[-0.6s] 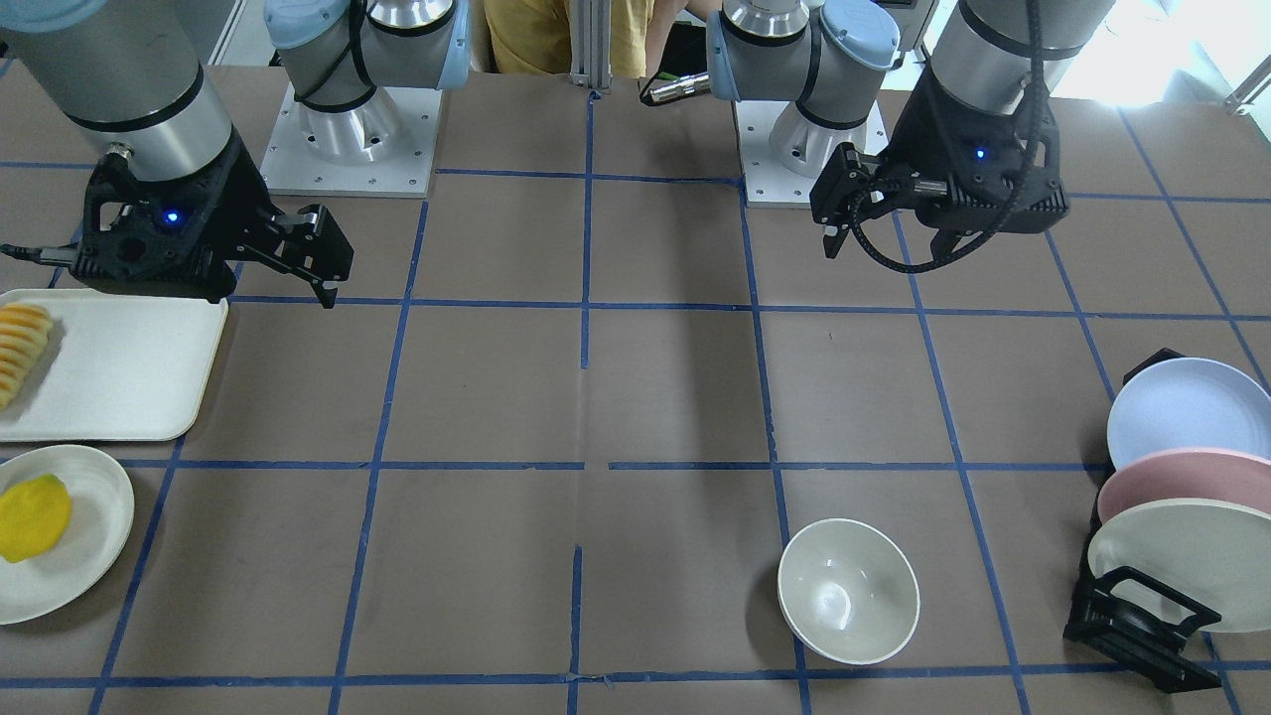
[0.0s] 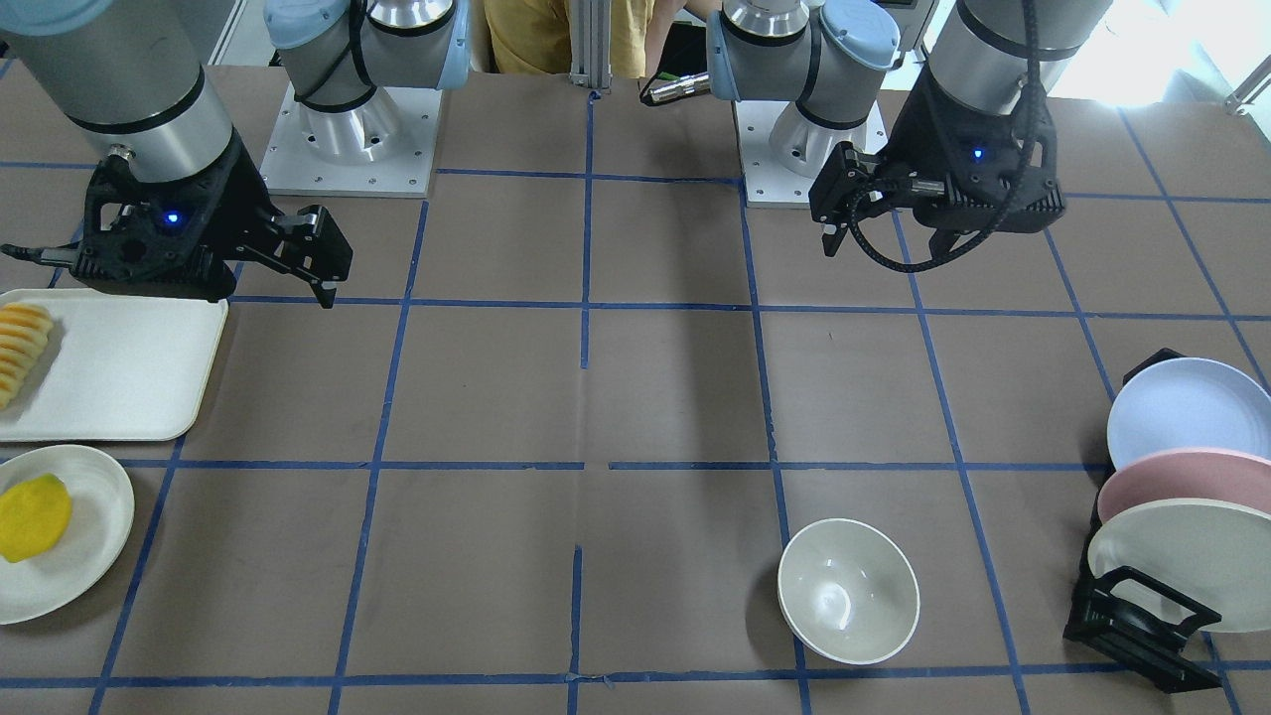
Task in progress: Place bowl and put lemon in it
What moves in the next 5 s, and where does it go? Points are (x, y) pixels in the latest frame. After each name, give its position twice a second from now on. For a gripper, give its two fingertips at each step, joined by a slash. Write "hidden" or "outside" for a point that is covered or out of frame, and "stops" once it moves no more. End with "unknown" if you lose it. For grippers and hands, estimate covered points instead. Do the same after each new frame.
white bowl: (848, 590) (848, 590) (848, 590) (848, 590) (848, 590) (849, 589) (851, 587) (783, 547) (680, 490) (596, 445) (590, 443)
yellow lemon: (30, 516) (30, 516) (30, 516) (30, 516) (30, 516) (30, 516) (30, 516) (38, 498) (50, 471) (82, 443) (199, 416)
robot's left gripper: (926, 258)/(829, 253) (934, 360)/(842, 357) (947, 523)/(865, 524) (939, 581)/(863, 582) (930, 585)/(861, 586) (898, 585)/(882, 585) (896, 586)/(896, 586) (867, 574)/(867, 574) (694, 493)/(694, 493) (654, 451)/(654, 451) (643, 450)/(643, 450)
robot's right gripper: (328, 300)/(225, 294) (296, 318)/(192, 307) (187, 366)/(86, 351) (82, 423)/outside (61, 481)/outside (54, 516)/outside (62, 519)/outside (55, 520)/outside (51, 490)/outside (113, 450)/(53, 452) (235, 426)/(173, 423)

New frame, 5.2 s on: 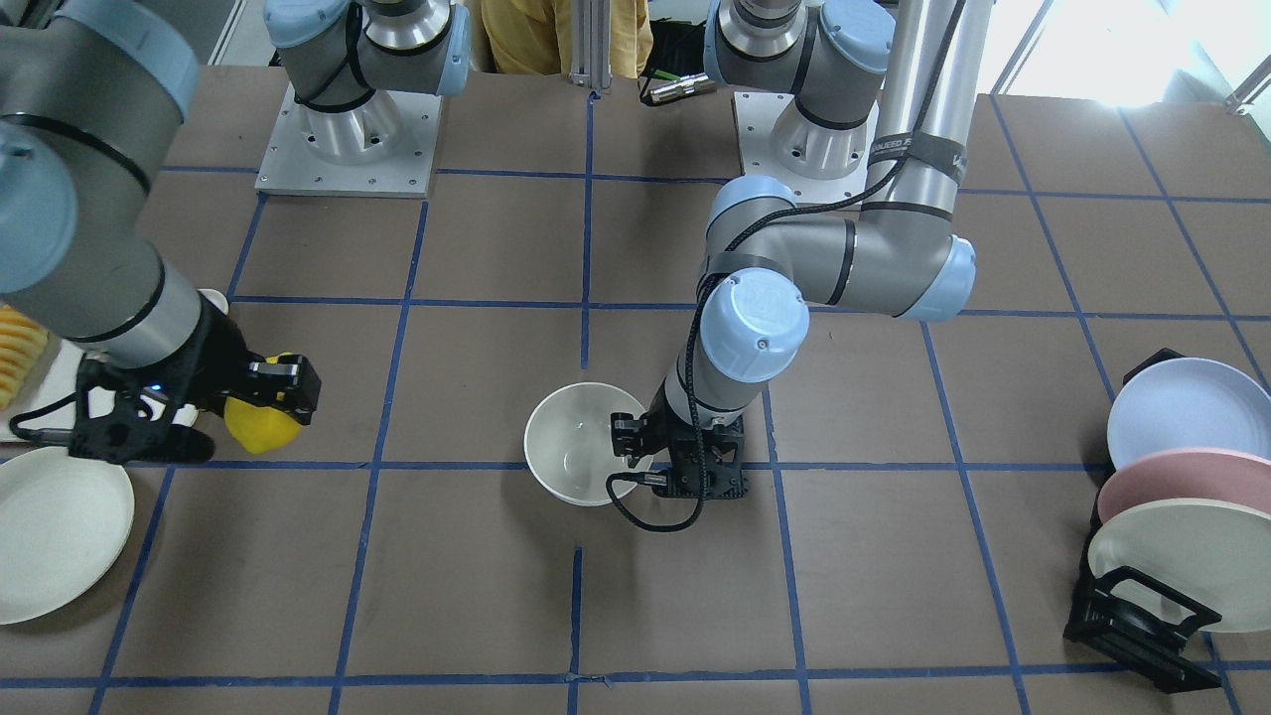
yellow lemon: (264, 411) (392, 407) (482, 423) (568, 441) (596, 453) stops
robot's left gripper: (671, 461)/(638, 460) (800, 406)/(714, 399) (888, 286)/(793, 273) (920, 267)/(826, 256) (936, 273)/(839, 263) stops
robot's right gripper: (303, 414)/(241, 412) (436, 401)/(375, 399) (554, 414)/(499, 411) (614, 430)/(562, 429) (619, 451)/(570, 450) (617, 459)/(568, 457) (616, 459)/(567, 457) (611, 457)/(537, 453) (498, 410)/(413, 394) (367, 323)/(272, 310) (355, 256)/(256, 249)

